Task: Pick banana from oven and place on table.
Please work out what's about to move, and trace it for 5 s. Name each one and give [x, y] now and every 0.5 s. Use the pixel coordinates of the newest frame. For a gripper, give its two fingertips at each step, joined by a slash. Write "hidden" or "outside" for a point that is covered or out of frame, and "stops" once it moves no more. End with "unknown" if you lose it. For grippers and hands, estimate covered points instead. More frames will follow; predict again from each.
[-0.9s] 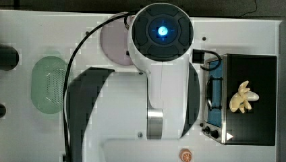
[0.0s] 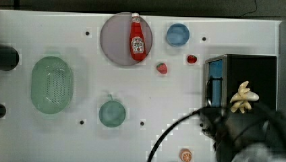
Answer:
peeled yellow toy banana: [243, 97] [243, 97] [243, 97] [243, 97] hidden hidden [246, 115] [230, 107] hidden hidden hidden
gripper: [222, 148]/[205, 114] [231, 116]/[218, 91] [253, 117]/[240, 95] [259, 113]/[247, 92] [244, 106]/[235, 91] [240, 98]/[236, 90] [249, 111]/[243, 102] [257, 108]/[247, 97] [163, 97]/[152, 88] [145, 103]/[139, 96] [154, 101]/[149, 94]

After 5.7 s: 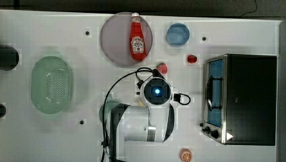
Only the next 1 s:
gripper: [156, 104]/[144, 89] [160, 93]/[145, 74] [171, 97]/[151, 70]

